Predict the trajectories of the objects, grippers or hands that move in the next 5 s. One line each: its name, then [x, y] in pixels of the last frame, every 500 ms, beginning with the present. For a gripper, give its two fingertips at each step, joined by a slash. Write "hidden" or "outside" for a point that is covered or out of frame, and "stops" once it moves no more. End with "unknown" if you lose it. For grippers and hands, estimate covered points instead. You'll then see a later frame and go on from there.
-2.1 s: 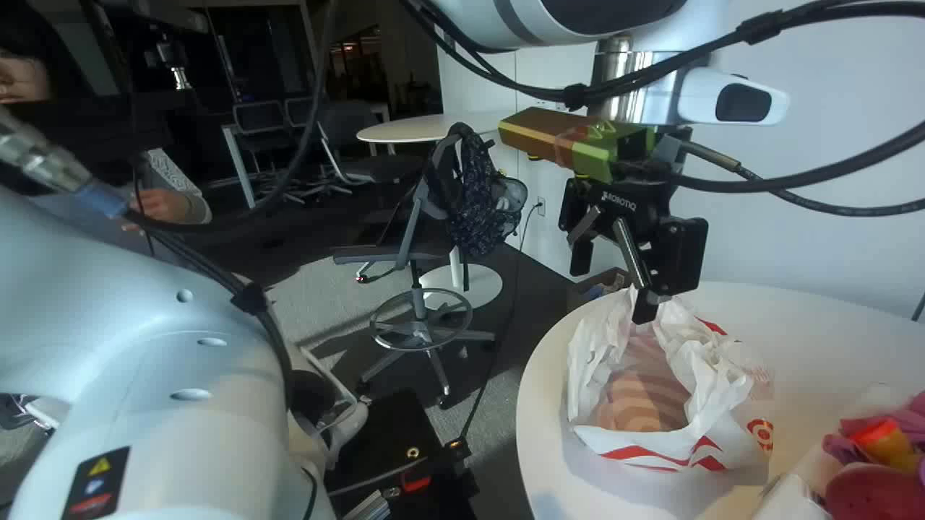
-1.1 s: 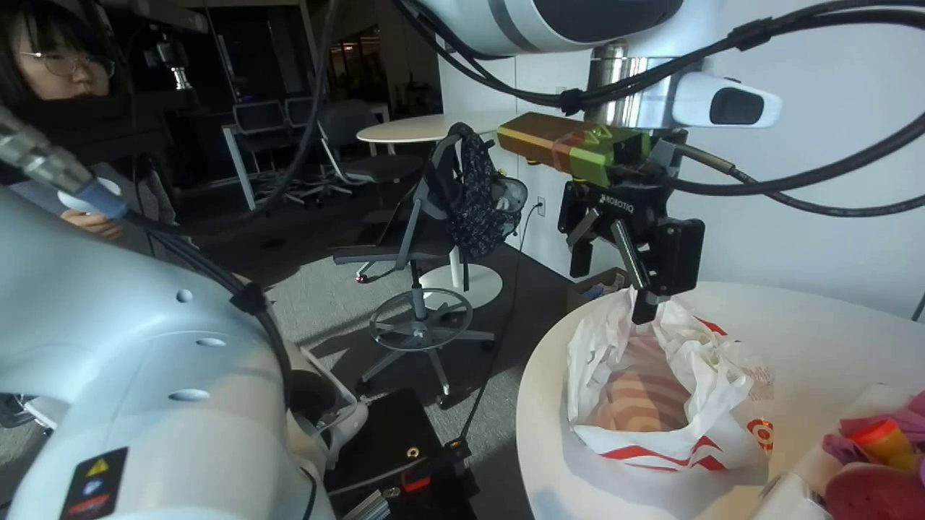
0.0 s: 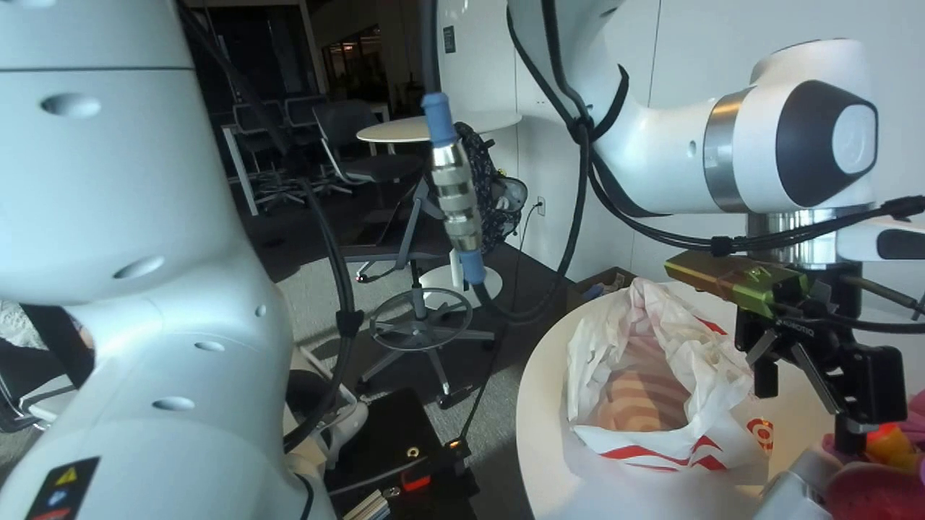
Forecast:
red plush radish with green leaves: [872, 500] [872, 500] [872, 500] [856, 501] [796, 434] [663, 341] [624, 343] [642, 375] [641, 395] stops
gripper: [848, 448]/[769, 398] [914, 513]/[832, 441] outside/[851, 474] [887, 513]/[868, 492] [805, 408]/[793, 397] [645, 305]/[636, 299] [610, 313]/[602, 309] [628, 345]/[619, 340] [665, 356]/[629, 336] [774, 306]/[719, 269] outside/[887, 293]

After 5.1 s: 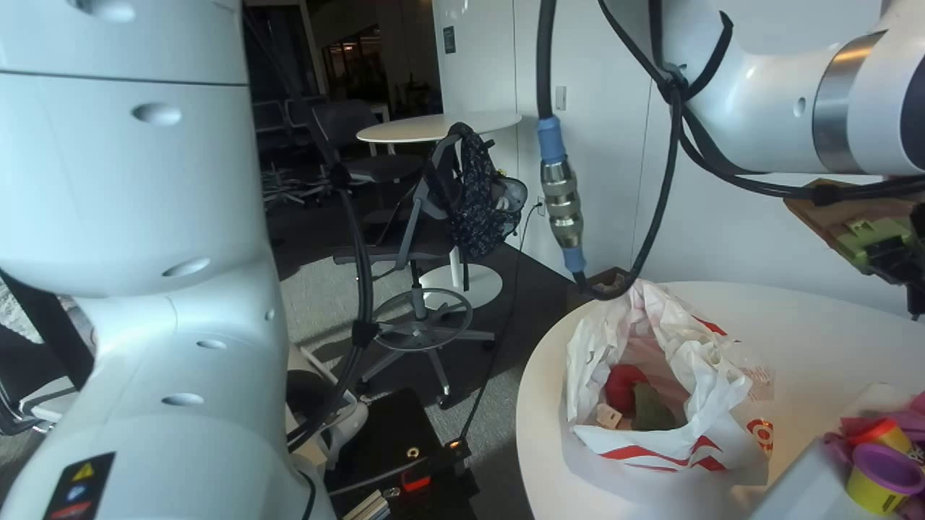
brown plush animal: hidden hidden hidden hidden hidden hidden [827, 264] [723, 300] [617, 346] [583, 362] [601, 355]
gripper: outside outside outside outside outside outside [921, 279]/[914, 272] [678, 302]/[675, 296] [578, 355]/[575, 349] [554, 354]/[550, 349] [572, 339]/[570, 332]

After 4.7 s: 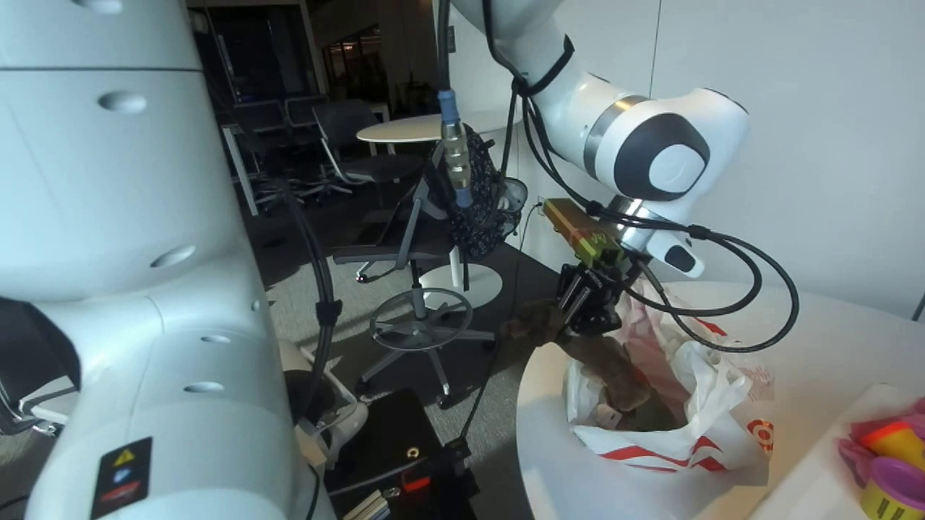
brown plush animal: [588, 355] [613, 354] [633, 346] [629, 348] [619, 323] [648, 359] [636, 374] [623, 384] stops
gripper: [559, 343]/[556, 337] [588, 341]/[587, 335] [614, 330]/[614, 323] [609, 332]/[609, 325] [595, 305]/[595, 299] [632, 341]/[632, 334] [628, 344]/[628, 320] [637, 334]/[628, 287] [575, 357]/[550, 317] [561, 387]/[522, 357] [566, 399]/[523, 375]

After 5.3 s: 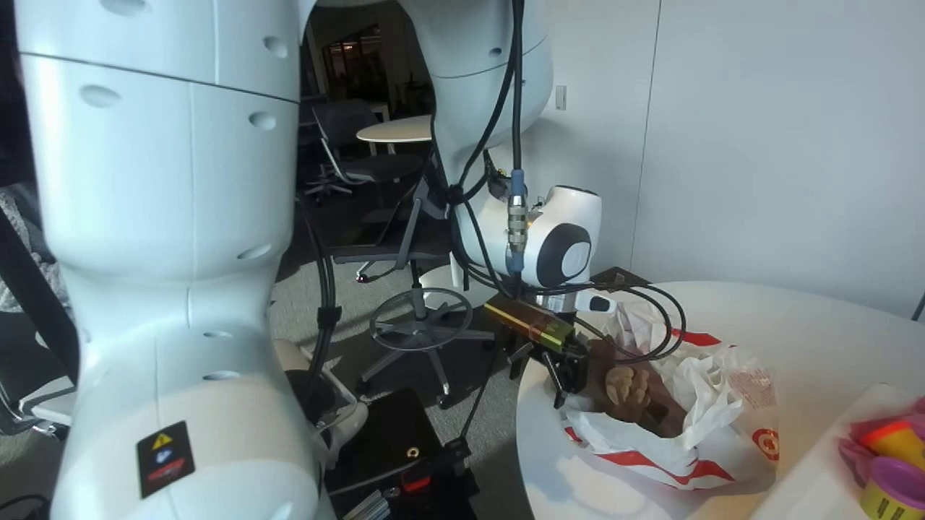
brown plush animal: [620, 386] [620, 386] [619, 389] [618, 393] [623, 399] [641, 408] [645, 413] [646, 417] [644, 414] stops
white and red plastic bag: [665, 396] [665, 396] [665, 396] [665, 397] [666, 399] [679, 405] stops
gripper: [556, 403]/[515, 378] [568, 368]/[529, 346] [618, 355]/[574, 340] [610, 376]/[572, 360] [614, 385]/[600, 378] [639, 391]/[630, 386] [649, 392]/[640, 386] [648, 398]/[641, 390] [657, 389]/[637, 371] [642, 375]/[608, 338] [576, 377]/[540, 344]

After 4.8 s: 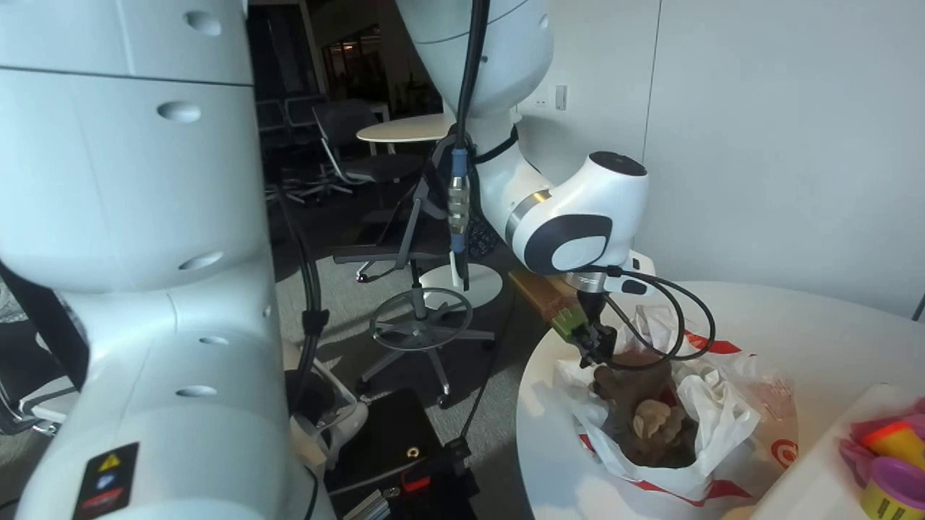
brown plush animal: [643, 409] [644, 409] [645, 409] [645, 409] [643, 409] [642, 409] [643, 406] [645, 400] [633, 398] [621, 396] [621, 396]
gripper: [583, 363]/[551, 328] [579, 389]/[539, 360] [594, 399]/[549, 379] [587, 403]/[543, 385] [588, 403]/[557, 391] [582, 404]/[575, 402] [573, 396]/[569, 392] [621, 326]/[618, 322] [634, 277]/[630, 271] [684, 308]/[659, 278] [822, 348]/[781, 294]

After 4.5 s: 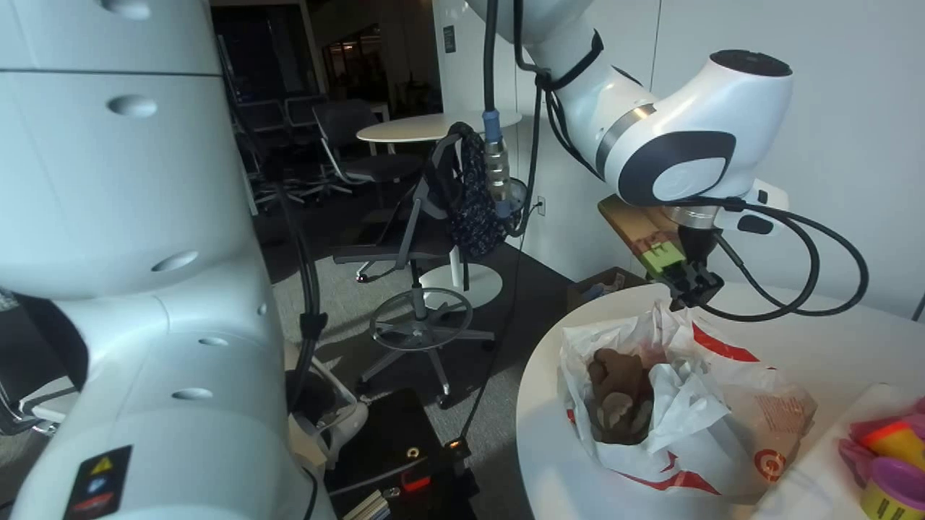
yellow tub with purple lid: [896, 491] [896, 491] [896, 491] [896, 491] [896, 493] [876, 479] [815, 429] [702, 360] [617, 321] [616, 331] [640, 348]
gripper: [676, 308]/[653, 280] [813, 343]/[772, 290] [869, 413]/[834, 349] [896, 488]/[868, 414] outside/[877, 453] outside/[885, 485] [849, 475]/[835, 439] [702, 362]/[688, 336] [604, 325]/[589, 308] [620, 338]/[604, 323] [655, 360]/[637, 346]

